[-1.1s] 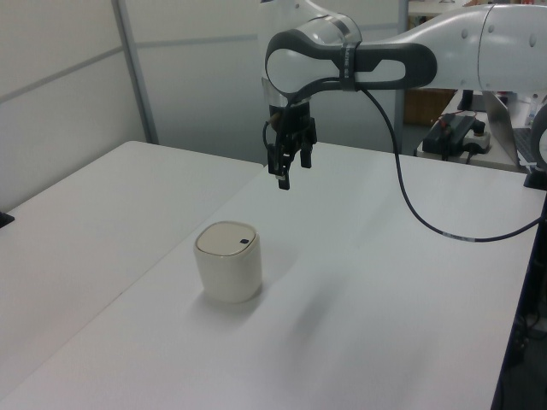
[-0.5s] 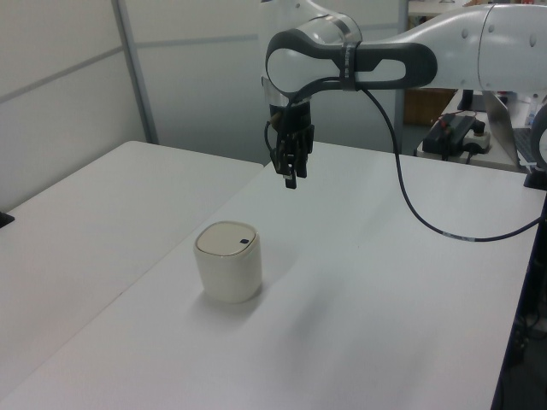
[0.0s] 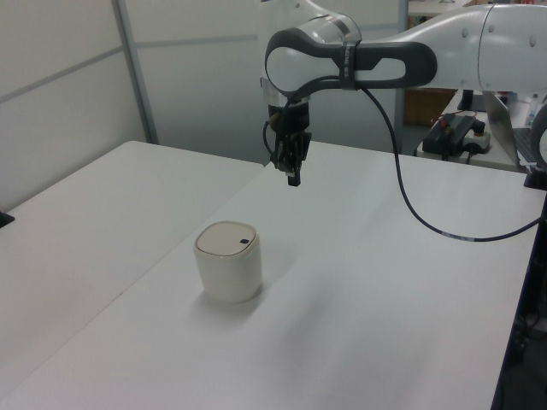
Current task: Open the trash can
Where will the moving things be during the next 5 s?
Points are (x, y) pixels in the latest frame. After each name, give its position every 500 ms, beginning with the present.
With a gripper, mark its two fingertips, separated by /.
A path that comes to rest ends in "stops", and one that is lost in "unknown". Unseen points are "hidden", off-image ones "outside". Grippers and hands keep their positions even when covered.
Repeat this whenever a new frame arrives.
cream trash can lid: (227, 238) (227, 238) (227, 238) (227, 239) (224, 234) (209, 220) (205, 216) stops
gripper: (294, 185)/(294, 185) (251, 201)/(251, 201) (233, 236)/(233, 236) (232, 243)/(232, 243) (230, 236)/(230, 237) (257, 205)/(252, 209) (297, 174)/(281, 189) (307, 163)/(287, 184) stops

